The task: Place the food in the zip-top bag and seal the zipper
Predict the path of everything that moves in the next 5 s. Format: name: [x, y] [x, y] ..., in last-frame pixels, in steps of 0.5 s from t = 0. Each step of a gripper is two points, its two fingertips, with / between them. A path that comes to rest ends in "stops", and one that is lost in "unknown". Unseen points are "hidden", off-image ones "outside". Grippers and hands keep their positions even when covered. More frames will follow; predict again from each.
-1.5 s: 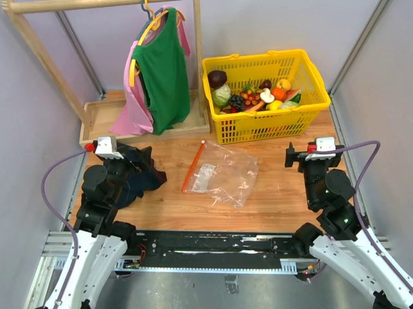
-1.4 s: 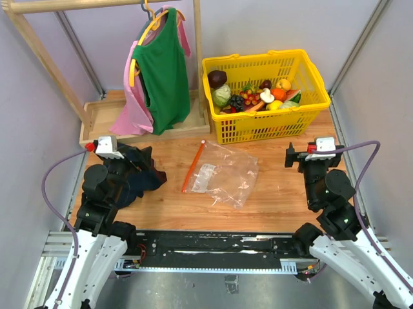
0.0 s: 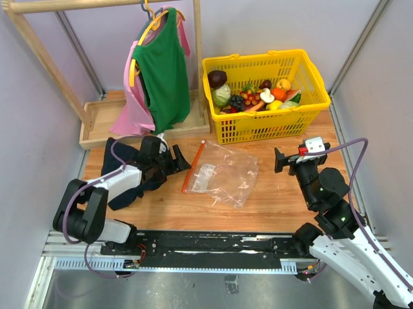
clear zip-top bag with orange zipper: [221, 174] [220, 170] [219, 167] [216, 162] [210, 159] [208, 158] [211, 161] [216, 165] [223, 170] [223, 172] [223, 165]
robot's left gripper: [178, 171]/[191, 167] [192, 174]/[196, 173] [198, 171]/[198, 171] [196, 157]/[196, 157] [191, 144]/[191, 144] [201, 155]/[201, 155] [206, 160]/[206, 160] [207, 160]/[207, 160] [208, 160]/[208, 160] [208, 160]/[209, 161] [195, 155]/[212, 161]
robot's right gripper: [276, 147]/[304, 140] [272, 148]/[300, 140] [264, 151]/[290, 141] [242, 148]/[266, 140] [223, 138]/[244, 134] [215, 131]/[234, 132] [208, 137]/[222, 139] [209, 138]/[216, 139] [210, 139]/[216, 140] [213, 141]/[214, 141] [219, 136]/[219, 136]

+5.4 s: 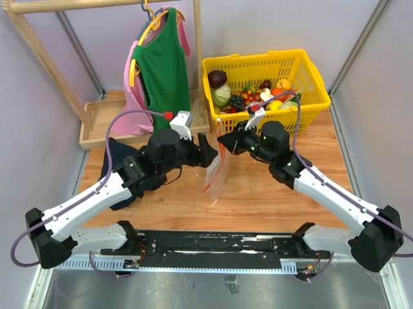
clear zip-top bag with orange zipper: [219, 161] [215, 160] [210, 155] [210, 156] [210, 156] [208, 156] [208, 156] [207, 163] [205, 165] stops
robot's left gripper: [199, 147]/[217, 151] [208, 150]/[224, 152] [209, 152]/[223, 154] [207, 152]/[220, 153] [210, 153]/[224, 154] [206, 155]/[218, 155] [198, 156]/[210, 156] [203, 145]/[219, 146] [202, 138]/[220, 139] [202, 138]/[217, 139] [201, 141]/[210, 142]

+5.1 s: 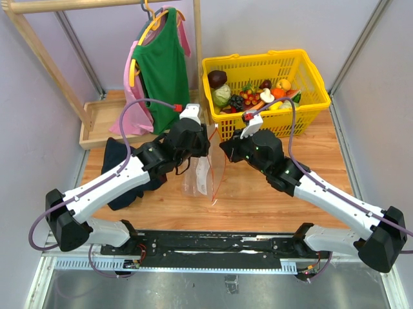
clear zip-top bag with orange zipper: [204, 165] [207, 164] [205, 163] [200, 162] [196, 161] [198, 158] [200, 158] [201, 159] [199, 159] [194, 155] [192, 152]
robot's left gripper: [201, 142]/[209, 143] [210, 151]/[216, 151] [208, 155]/[209, 155] [195, 147]/[195, 147] [197, 150]/[197, 150] [200, 146]/[200, 146] [194, 147]/[194, 147] [186, 152]/[186, 152] [185, 149]/[185, 149] [182, 142]/[182, 142] [182, 141]/[182, 141]
robot's right gripper: [221, 144]/[221, 144] [223, 143]/[224, 142] [229, 141]/[229, 141] [229, 142]/[229, 142] [218, 148]/[226, 145] [218, 153]/[221, 152] [230, 147]/[230, 147] [227, 150]/[228, 150] [223, 151]/[224, 150] [215, 144]/[226, 137] [225, 115]/[240, 107]

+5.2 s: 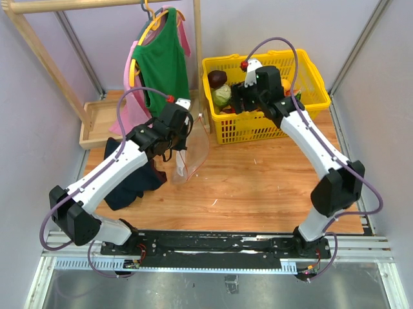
yellow plastic basket: [265, 95] [265, 97] [272, 109] [275, 113] stops
pale green cabbage: hidden hidden hidden [298, 127] [299, 127] [300, 126] [299, 122] [294, 110] [263, 107] [226, 118] [206, 127]
robot's left gripper: [182, 141]/[182, 141] [181, 142]/[181, 142] [180, 143]/[180, 143] [181, 143]/[181, 143] [184, 143]/[184, 143] [185, 143]/[185, 143] [185, 143]/[185, 143] [186, 143]/[186, 143] [187, 139]/[187, 139] [190, 138]/[190, 138] [191, 137]/[191, 137]
robot's right gripper: [233, 104]/[249, 98] [248, 113]/[267, 109] [265, 130]/[286, 126] [271, 127]/[294, 122] [289, 121]/[312, 116] [293, 128]/[312, 123] [297, 121]/[307, 119] [288, 106]/[300, 106] [259, 104]/[267, 105] [219, 113]/[224, 114] [203, 124]/[207, 126]

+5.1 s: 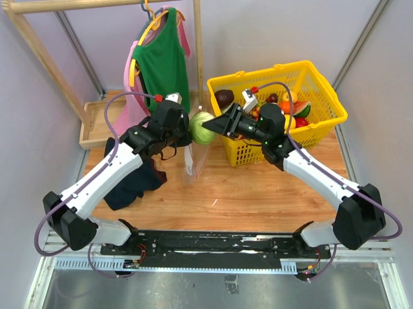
clear zip-top bag with orange zipper: [197, 147] [192, 151] [188, 153] [190, 155] [192, 153] [192, 157] [204, 161] [198, 160] [196, 158] [196, 154] [196, 153]
pale green cabbage: [203, 128] [204, 138] [204, 148] [204, 150] [202, 149] [192, 160] [200, 173] [193, 172] [192, 170] [194, 168] [195, 167]
robot's left gripper: [191, 137]/[191, 137] [190, 136]/[190, 136] [193, 136]/[193, 136] [196, 137]/[196, 137] [193, 138]/[193, 138] [193, 136]/[193, 136] [193, 140]/[193, 140] [191, 142]/[191, 142] [174, 143]/[174, 143] [176, 144]/[176, 144] [181, 139]/[181, 139]
robot's right gripper: [204, 125]/[208, 127] [207, 133]/[213, 134] [202, 146]/[209, 144] [198, 150]/[205, 147] [193, 151]/[207, 143] [195, 145]/[210, 133] [202, 147]/[218, 137] [210, 162]/[215, 160] [211, 144]/[212, 144] [215, 144]/[217, 143] [232, 121]/[246, 114]

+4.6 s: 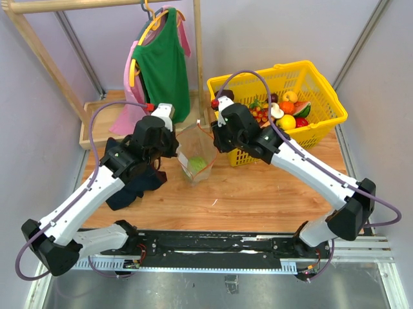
clear zip-top bag with orange zipper: [196, 154] [196, 153] [189, 152] [182, 150] [180, 150] [181, 150] [182, 152] [186, 154] [197, 159] [200, 161] [198, 163]
pale green cabbage: [195, 167] [195, 166] [184, 162] [179, 158] [177, 156] [177, 157] [179, 159] [181, 160] [192, 167] [194, 170] [192, 171]
bumpy bright green fruit: hidden [255, 137] [255, 137] [255, 137] [260, 132] [263, 126] [258, 122] [221, 133] [209, 142] [209, 150] [205, 157]
robot's left gripper: [178, 142]/[178, 142] [181, 139]/[181, 139] [181, 132]/[181, 132] [182, 137]/[182, 137] [182, 139]/[182, 139] [182, 140]/[182, 140] [185, 140]/[185, 140] [191, 142]/[191, 142] [194, 140]/[194, 140] [196, 142]/[196, 142] [197, 145]/[197, 145]
robot's right gripper: [215, 143]/[219, 141] [234, 120]/[249, 114] [247, 128]/[264, 123] [245, 143]/[263, 137] [249, 142]/[265, 136] [251, 131]/[269, 126] [244, 118]/[262, 112] [205, 133]/[220, 122] [194, 142]/[209, 132] [197, 147]/[212, 137] [192, 163]/[204, 146]

